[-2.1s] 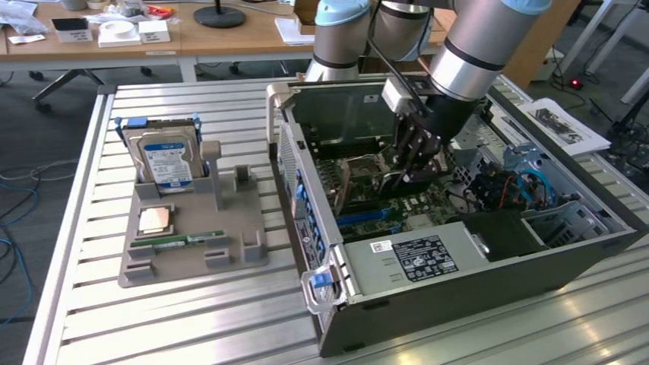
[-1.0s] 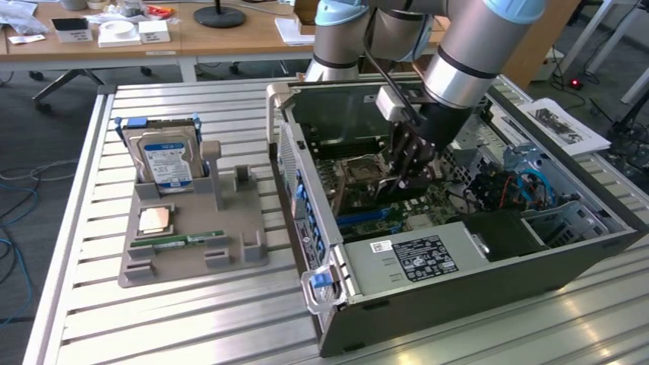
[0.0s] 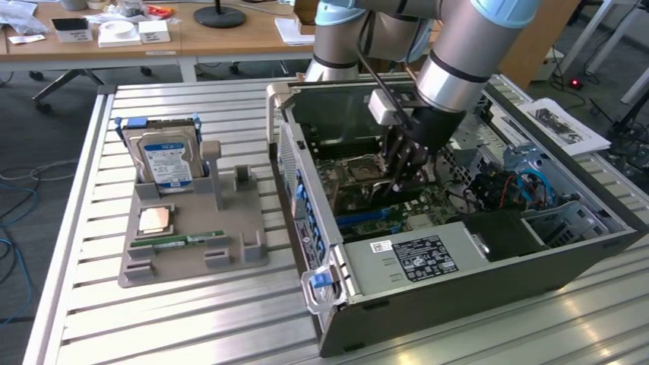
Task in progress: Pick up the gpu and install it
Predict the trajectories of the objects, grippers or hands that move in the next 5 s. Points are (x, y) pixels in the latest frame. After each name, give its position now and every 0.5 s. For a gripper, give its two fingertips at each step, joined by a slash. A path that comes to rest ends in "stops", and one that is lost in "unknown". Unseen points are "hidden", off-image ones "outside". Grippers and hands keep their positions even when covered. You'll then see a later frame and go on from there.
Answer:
gripper: (386, 187)/(390, 196) (384, 188)/(388, 196) (382, 191)/(386, 199) (381, 191)/(385, 199) (379, 191)/(383, 199) (378, 192)/(382, 201) (376, 193)/(380, 201) stops

